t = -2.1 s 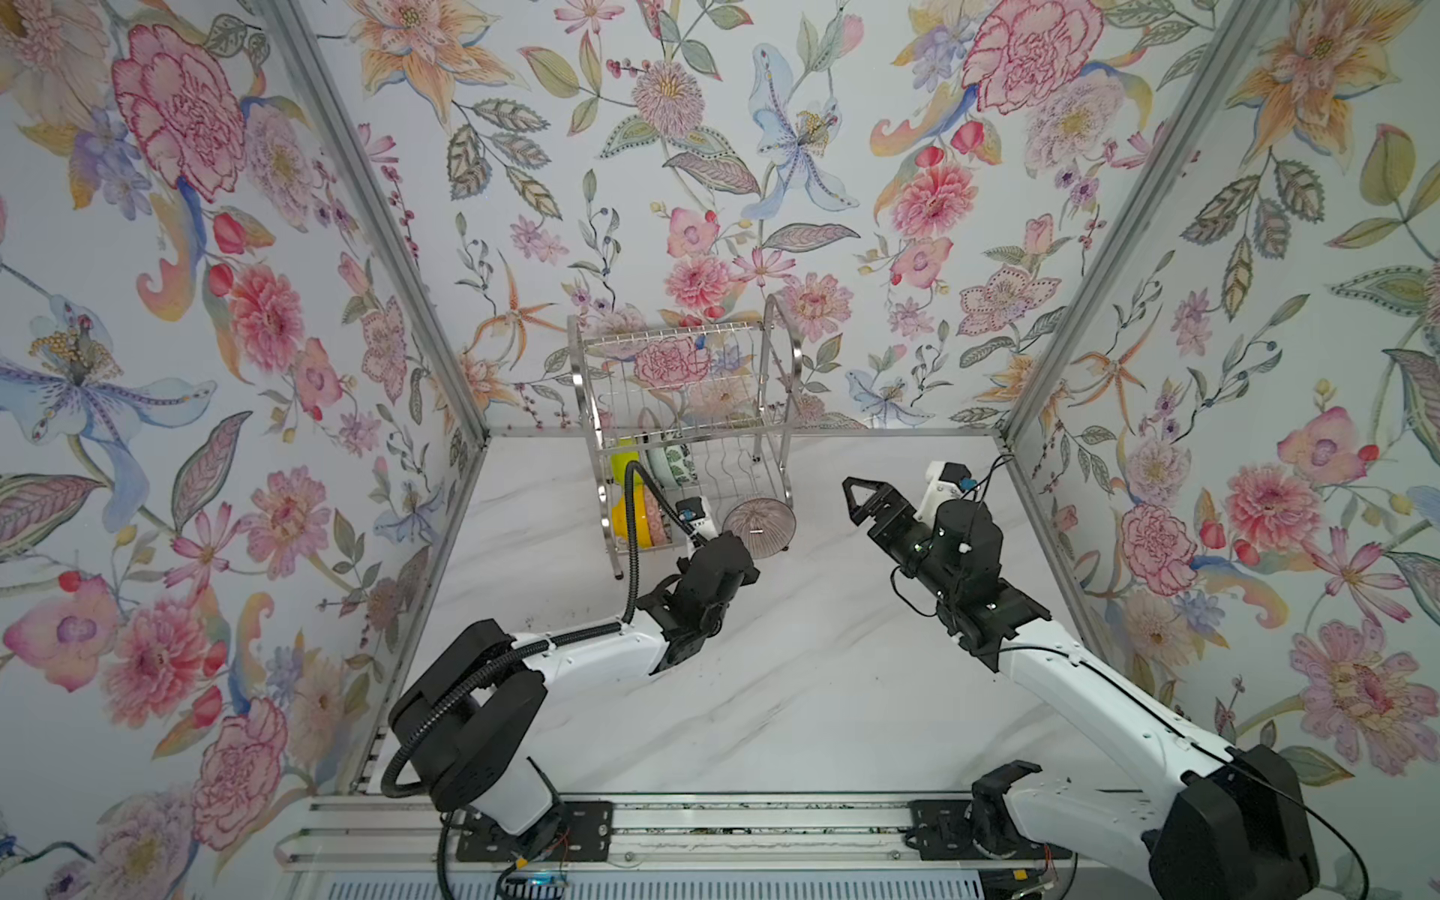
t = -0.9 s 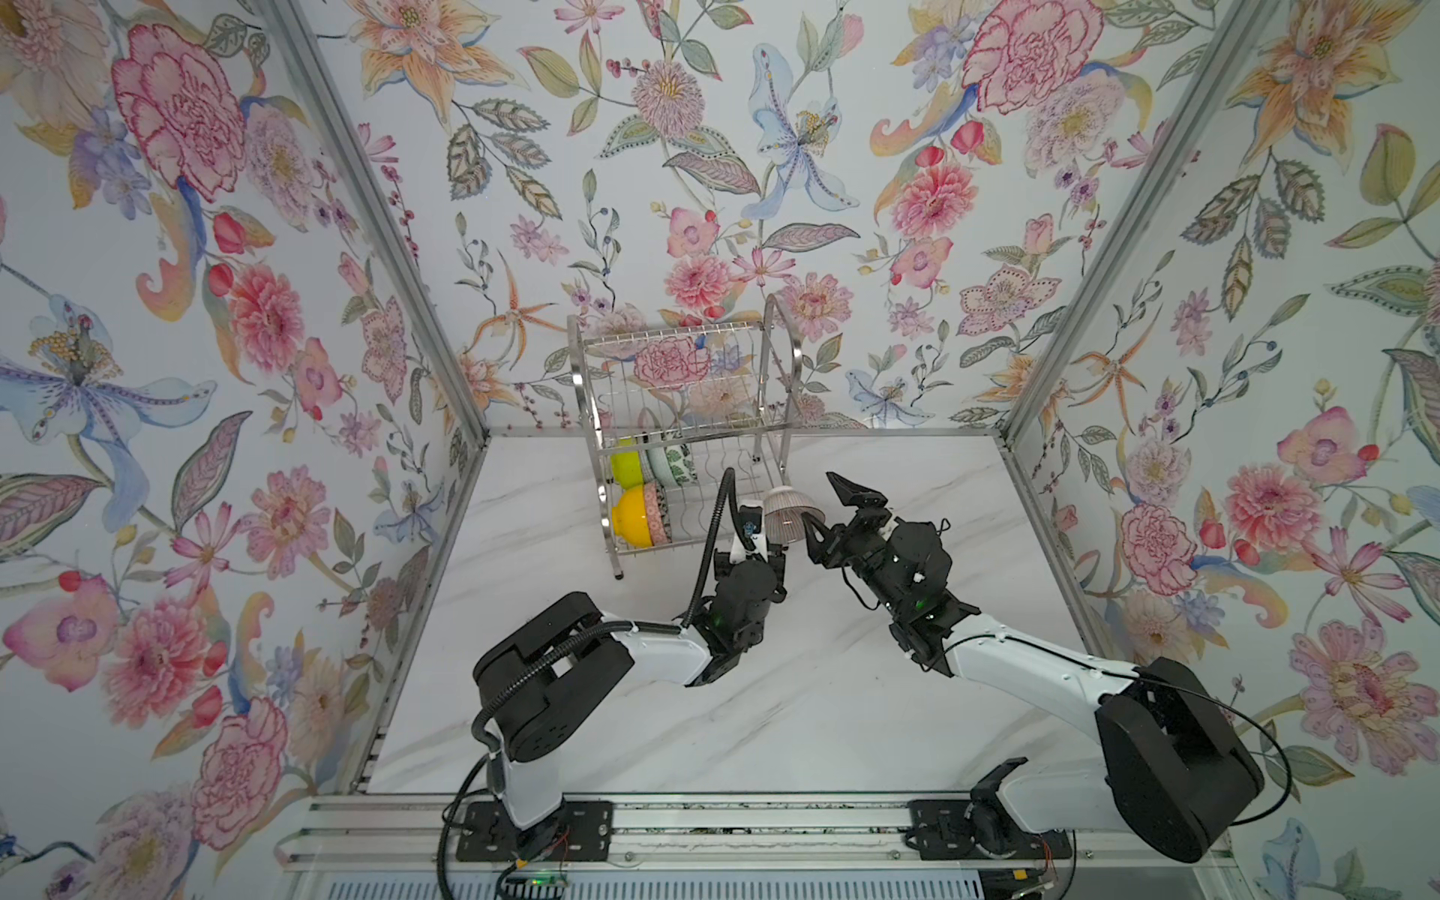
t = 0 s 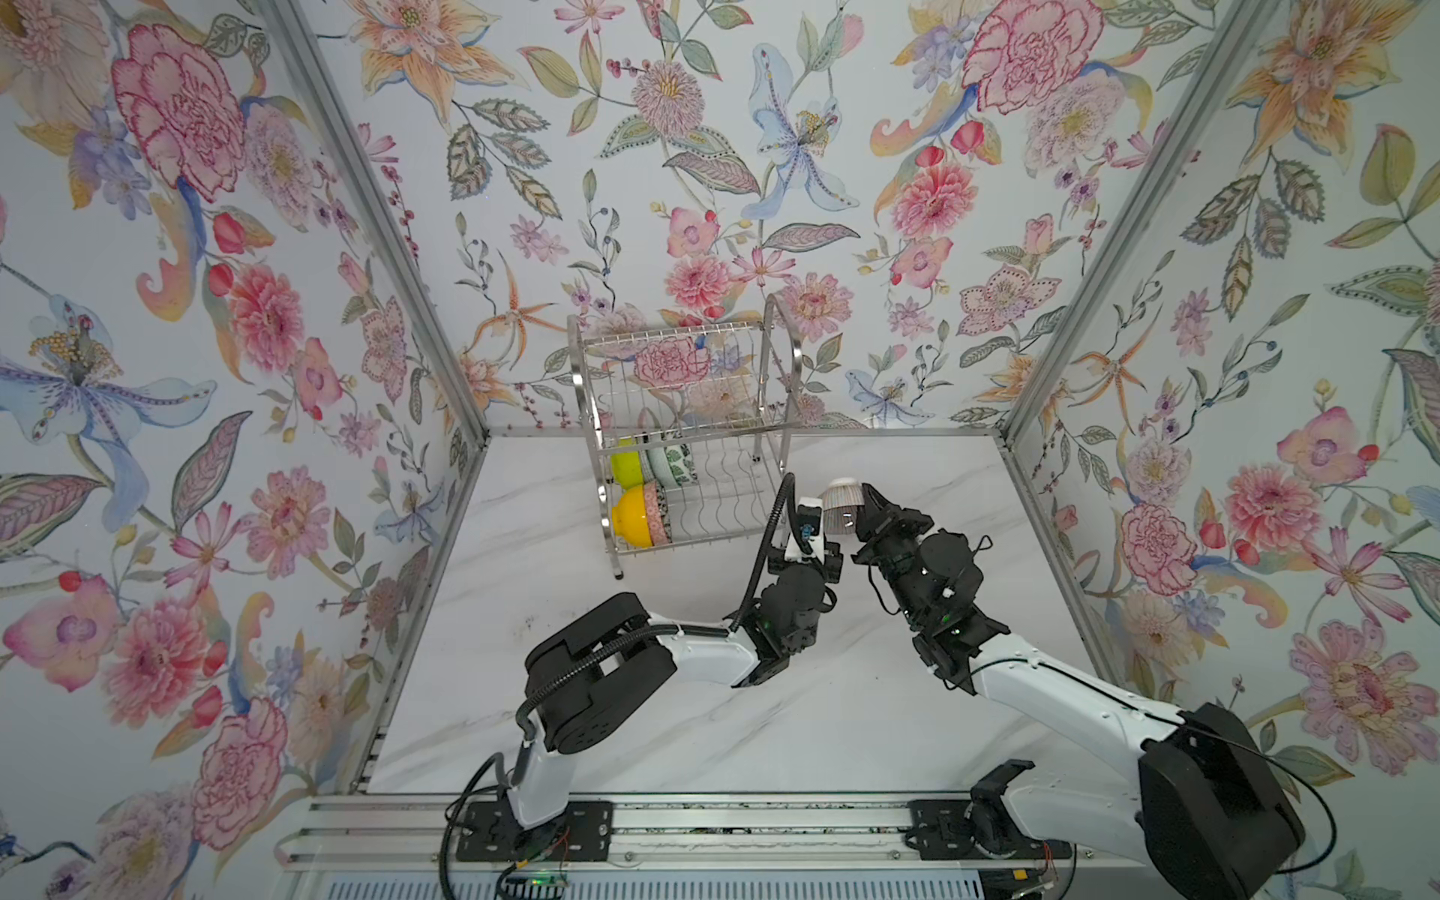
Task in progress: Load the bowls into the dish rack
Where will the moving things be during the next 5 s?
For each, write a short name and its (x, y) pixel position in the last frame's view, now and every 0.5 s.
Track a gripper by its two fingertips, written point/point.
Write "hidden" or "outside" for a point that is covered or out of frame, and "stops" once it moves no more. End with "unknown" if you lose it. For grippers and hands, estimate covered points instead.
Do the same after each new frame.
pale pink bowl: (844, 506) (873, 502) (859, 508) (858, 502) (856, 495) (830, 499) (737, 516) (698, 512) (685, 504) stops
robot's left gripper: (810, 509)/(815, 510) (840, 505)/(846, 506) (828, 504)/(856, 509) (802, 507)/(865, 516) (784, 509)/(847, 516) (711, 516)/(769, 512) (642, 560)/(684, 536) (626, 578)/(658, 549) (626, 583)/(656, 554) stops
robot's right gripper: (865, 486)/(863, 488) (895, 484)/(893, 486) (879, 489)/(877, 492) (887, 477)/(885, 479) (881, 475)/(880, 477) (834, 480)/(835, 481) (724, 527)/(726, 527) (691, 512)/(692, 512) (678, 495)/(679, 495) stops

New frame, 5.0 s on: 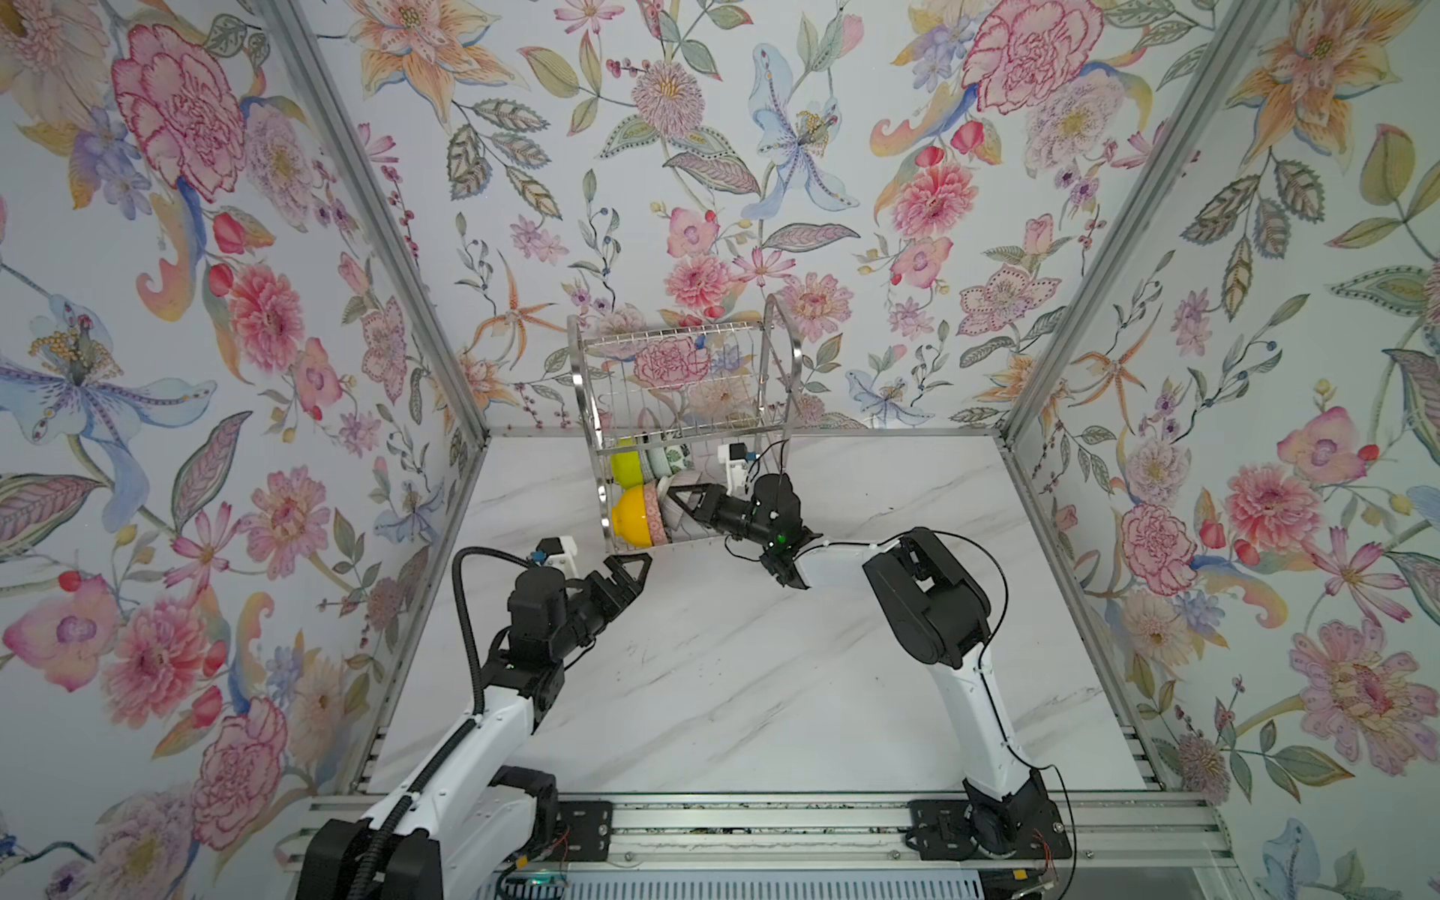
robot's left gripper: (620, 587)/(648, 558) (618, 587)/(646, 558) (617, 587)/(645, 558) (616, 589)/(644, 560) (616, 590)/(643, 561) (615, 597)/(642, 566) (612, 594)/(641, 562) (547, 538)/(597, 513) (487, 565)/(543, 537) (480, 570)/(535, 546) (503, 555)/(561, 540)
robot's right gripper: (668, 491)/(669, 491) (663, 497)/(664, 498) (663, 502)/(664, 502) (662, 506)/(666, 507) (663, 506)/(669, 509) (664, 501)/(674, 506) (675, 503)/(690, 507) (755, 504)/(782, 508) (948, 499)/(984, 531) (1003, 555)/(1053, 592) (972, 552)/(1028, 577)

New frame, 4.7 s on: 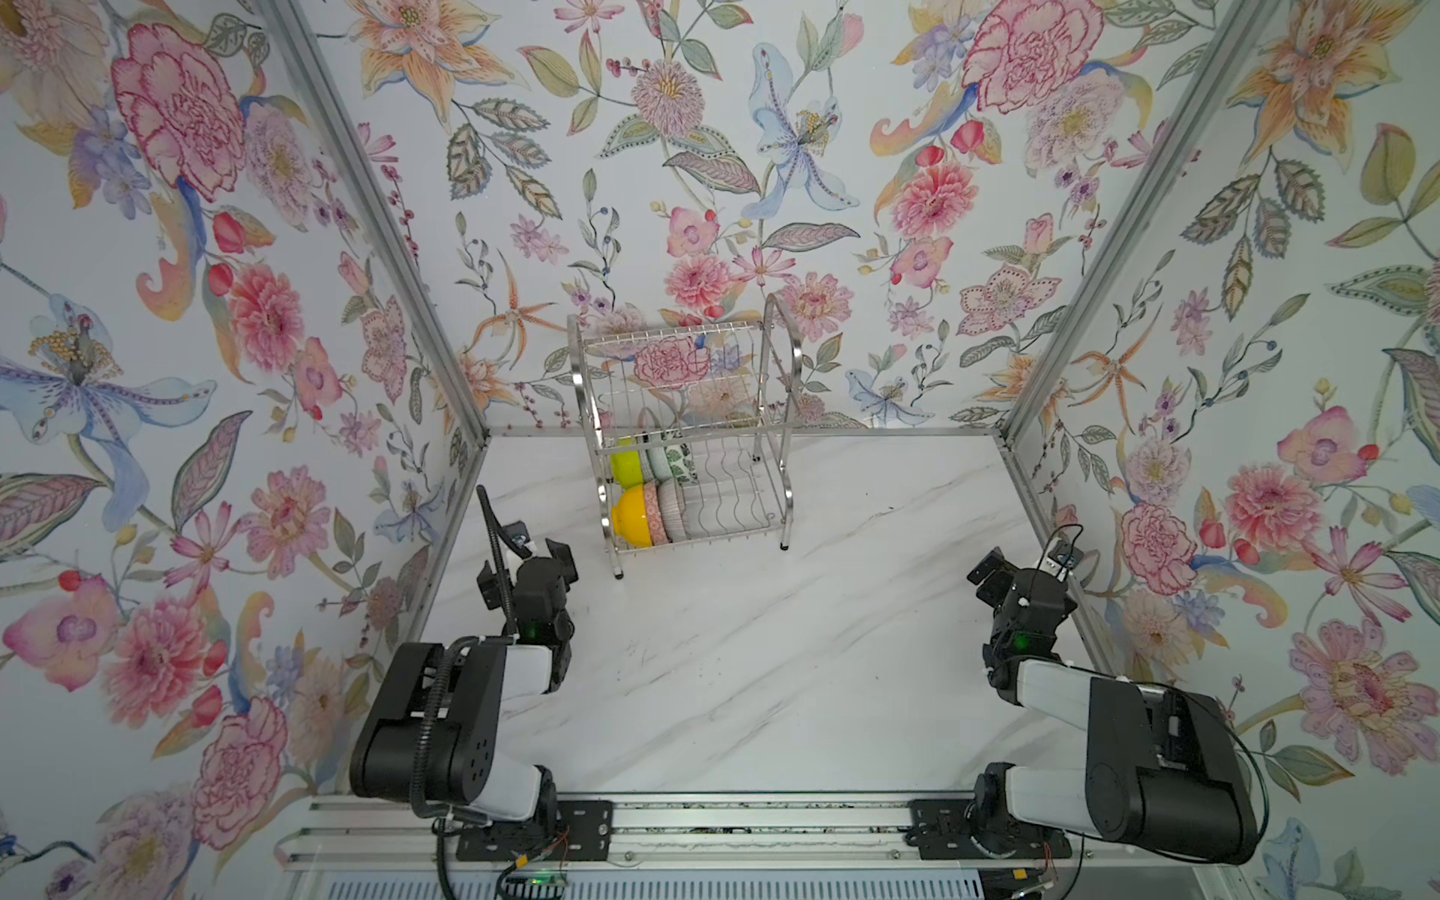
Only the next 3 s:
robot's right gripper: (996, 551)/(1048, 584) (973, 551)/(1030, 576) (972, 555)/(1031, 579) (962, 560)/(1021, 580) (965, 546)/(1022, 566) stops

